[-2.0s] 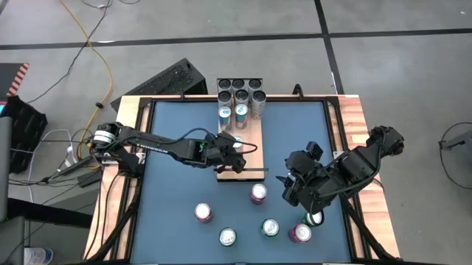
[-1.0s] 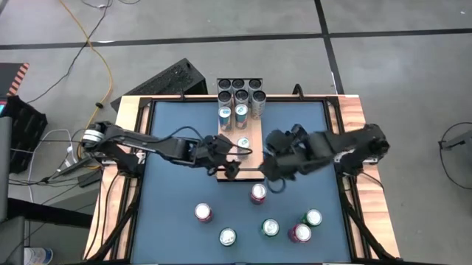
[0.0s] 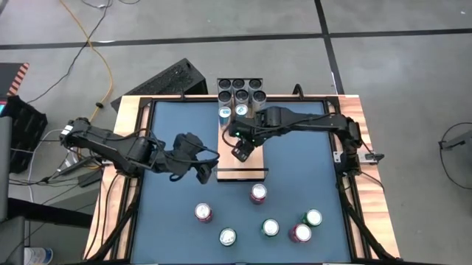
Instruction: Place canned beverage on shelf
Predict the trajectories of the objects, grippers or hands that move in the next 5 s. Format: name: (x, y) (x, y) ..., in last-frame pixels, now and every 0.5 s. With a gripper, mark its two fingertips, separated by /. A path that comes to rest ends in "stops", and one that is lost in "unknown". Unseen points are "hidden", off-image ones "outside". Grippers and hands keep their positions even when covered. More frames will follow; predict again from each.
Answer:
robot's right gripper: (241, 147)/(249, 137) (237, 143)/(245, 132) (237, 140)/(244, 131) (230, 143)/(236, 134) (234, 142)/(241, 132) (239, 140)/(247, 130) (238, 146)/(247, 136) (239, 146)/(247, 136) (242, 146)/(250, 136) (244, 146)/(251, 136) (239, 147)/(244, 135)

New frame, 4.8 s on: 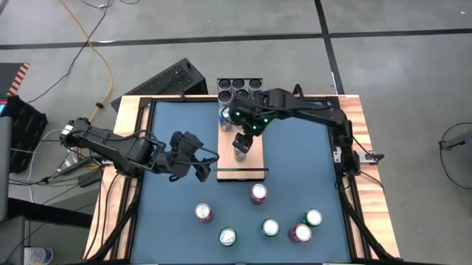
slim silver and blue can: (240, 150) (240, 150) (240, 150) (240, 150) (240, 150) hidden hidden hidden hidden hidden (256, 122)
robot's right gripper: (239, 143)/(246, 133) (237, 150)/(240, 138) (238, 152)/(243, 134) (236, 152)/(244, 136) (234, 149)/(242, 135) (236, 154)/(243, 141) (240, 153)/(244, 144) (247, 145)/(248, 135) (252, 141)/(253, 131) (258, 131)/(259, 121) (259, 126)/(258, 116)

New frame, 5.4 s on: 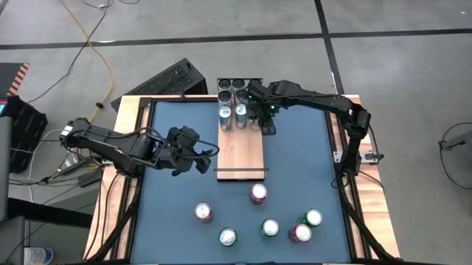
robot's left gripper: (200, 138)/(213, 150) (200, 138)/(213, 149) (200, 138)/(213, 149) (200, 138)/(213, 149) (200, 136)/(213, 148) (200, 136)/(212, 148) (204, 135)/(215, 149) (201, 130)/(212, 144) (201, 124)/(211, 138) (191, 116)/(197, 131) (190, 117)/(197, 131)
robot's right gripper: (259, 124)/(258, 115) (258, 127)/(256, 117) (259, 127)/(258, 116) (259, 127)/(257, 112) (256, 121)/(254, 105) (252, 108)/(252, 91) (257, 136)/(255, 122) (257, 149)/(256, 138) (256, 144)/(256, 142) (256, 144)/(256, 144) (257, 128)/(257, 128)

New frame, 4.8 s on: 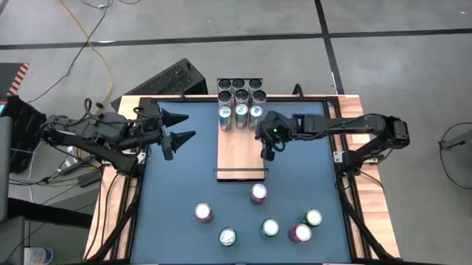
robot's left gripper: (189, 116)/(196, 131) (191, 121)/(197, 137) (196, 153)/(196, 170) (188, 166)/(185, 184) (186, 167)/(182, 186) (188, 173)/(187, 192) (197, 184)/(197, 204) (198, 181)/(198, 201) (198, 181)/(198, 201) stops
robot's right gripper: (255, 137)/(255, 137) (261, 127)/(261, 127) (285, 175)/(285, 175) (298, 221)/(299, 218) (297, 248)/(301, 233) (300, 248)/(303, 231) (300, 243)/(303, 226) (301, 239)/(303, 221) (300, 242)/(304, 222) (299, 239)/(303, 219) (298, 236)/(301, 221)

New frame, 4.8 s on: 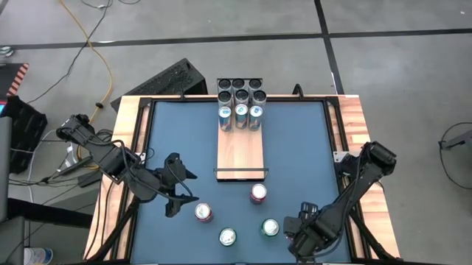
dark red soda can: (296, 232) hidden hidden hidden hidden hidden hidden hidden (254, 132) stops
robot's left gripper: (198, 178)/(200, 198) (198, 178)/(200, 197) (198, 179)/(200, 198) (196, 179)/(197, 198) (183, 160)/(183, 180) (176, 149)/(178, 167) (177, 139)/(182, 154) stops
robot's right gripper: (299, 239)/(301, 224) (300, 221)/(303, 206) (291, 190)/(293, 175) (279, 151)/(281, 137) (261, 139)/(263, 126) (255, 141)/(256, 128) (255, 138)/(256, 126) stops

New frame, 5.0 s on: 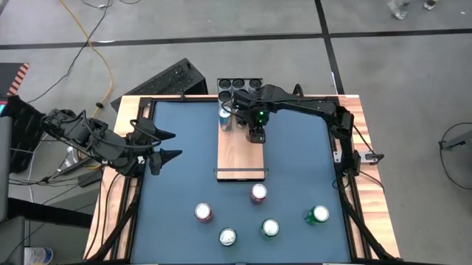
robot's right gripper: (254, 135)/(254, 124) (253, 135)/(253, 123) (253, 135)/(253, 123) (255, 132)/(255, 121) (256, 133)/(256, 122) (255, 136)/(255, 123) (253, 138)/(254, 124) (253, 140)/(253, 124) (256, 121)/(257, 105) (274, 85)/(277, 80) (268, 97)/(269, 97)

